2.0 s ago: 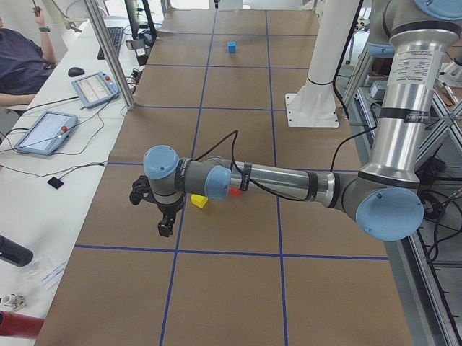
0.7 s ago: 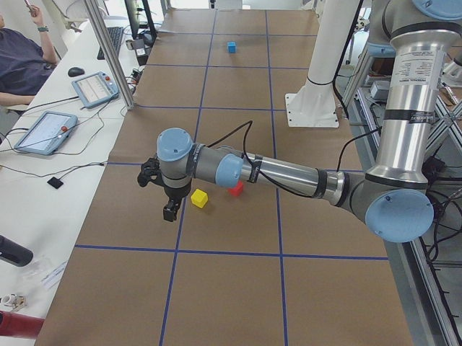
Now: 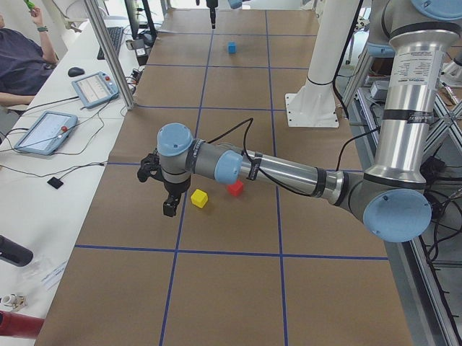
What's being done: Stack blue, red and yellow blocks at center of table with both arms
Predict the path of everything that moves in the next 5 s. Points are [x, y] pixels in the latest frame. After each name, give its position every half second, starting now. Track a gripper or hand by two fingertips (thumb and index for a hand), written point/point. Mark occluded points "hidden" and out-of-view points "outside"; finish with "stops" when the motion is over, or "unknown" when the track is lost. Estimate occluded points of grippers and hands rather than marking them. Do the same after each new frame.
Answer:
blue block: [232, 48] [232, 48] [232, 48] [232, 48] [232, 48] [224, 43] [215, 54] [208, 71] [212, 86] [216, 101] hidden
human hand: [30, 12]/[32, 7] [31, 12]/[32, 7] [30, 12]/[31, 6] [29, 12]/[30, 6] [28, 12]/[30, 6] [27, 12]/[28, 5] [24, 15]/[25, 8] stops
robot's right gripper: [215, 30]/[214, 24] [225, 43]/[223, 37] [229, 50]/[228, 43] [233, 50]/[231, 43] [234, 50]/[233, 45] [230, 46]/[229, 43] [212, 48]/[212, 45] [211, 79]/[211, 74] [218, 103]/[218, 97] [220, 106]/[220, 101] [219, 107]/[220, 100]

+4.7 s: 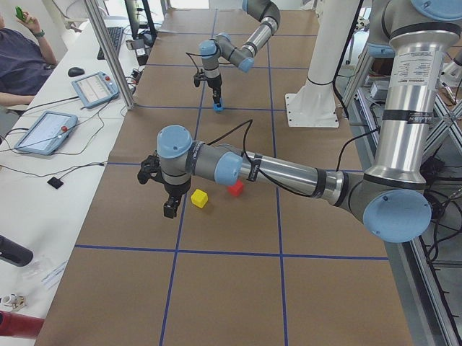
red block: [235, 187] [235, 187] [235, 187] [235, 187] [235, 187] [235, 187] [235, 187] [234, 187] [234, 187] [233, 179] [228, 152]
human hand: [19, 19]/[22, 12] [24, 17]/[27, 10] [29, 14]/[33, 8] [31, 12]/[36, 7] [28, 12]/[33, 7] stops
robot's left gripper: [173, 215]/[184, 192] [172, 212]/[182, 190] [184, 179]/[187, 159] [214, 169]/[210, 151] [231, 179]/[221, 163] [239, 183]/[227, 169] [238, 186]/[227, 173] [240, 191]/[229, 178] [238, 191]/[228, 179] [235, 185]/[230, 177] [230, 152]/[227, 144]
robot's right gripper: [220, 107]/[221, 101] [215, 104]/[217, 95] [201, 81]/[204, 74] [198, 66]/[200, 59] stops

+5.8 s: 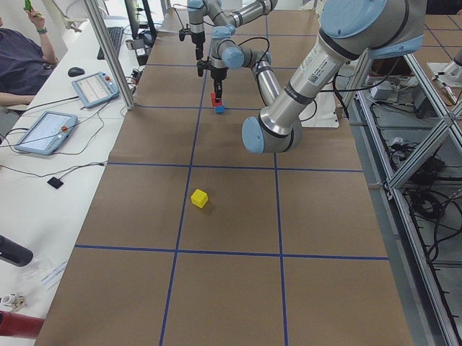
robot's left gripper: [217, 103]/[216, 97] [218, 99]/[217, 93] [217, 101]/[216, 96] [217, 102]/[216, 96] [215, 97]/[213, 86] [205, 119]/[208, 107] [200, 166]/[210, 152] [197, 188]/[209, 175] [193, 203]/[205, 190] [191, 205]/[203, 192] [191, 206]/[202, 193]

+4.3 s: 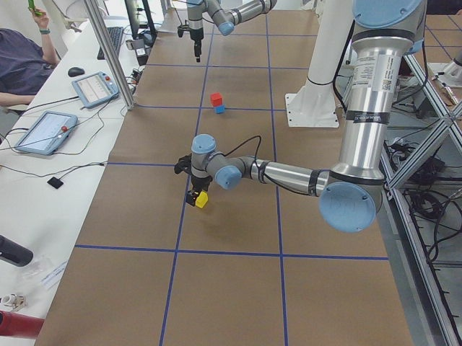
yellow block: [199, 198] [199, 194] [199, 190] [200, 177] [203, 143] [207, 109] [209, 88] [211, 89] [213, 91] stops
human hand: [31, 12]/[35, 8] [31, 11]/[35, 8] [32, 11]/[35, 7] [32, 11]/[36, 7] [32, 12]/[36, 8] [33, 13]/[37, 8] [34, 13]/[39, 9] [38, 13]/[42, 8] [41, 12]/[45, 8] stops
robot's left gripper: [193, 205]/[205, 192] [190, 206]/[202, 192] [195, 202]/[203, 193] [192, 176]/[198, 167] [194, 124]/[195, 115] [207, 91]/[204, 85] [210, 92]/[207, 86] [213, 94]/[209, 88] stops

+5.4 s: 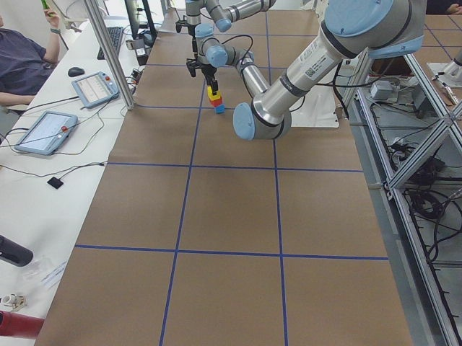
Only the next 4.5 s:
human hand: [45, 13]/[48, 9] [43, 13]/[45, 9] [40, 13]/[43, 9] [38, 13]/[41, 9] [35, 13]/[38, 9] stops
robot's left gripper: [214, 96]/[210, 87] [215, 88]/[211, 77] [214, 116]/[215, 102] [196, 181]/[205, 164] [184, 257]/[199, 234] [180, 266]/[192, 240] [183, 253]/[193, 228] stops
robot's right gripper: [197, 58]/[198, 51] [196, 54]/[197, 47] [199, 42]/[199, 35] [201, 35]/[201, 27] [206, 19]/[206, 13] [211, 11]/[212, 5] [213, 7]/[214, 2] [215, 6]/[218, 2] [225, 6]/[227, 2] [227, 6]/[228, 2]

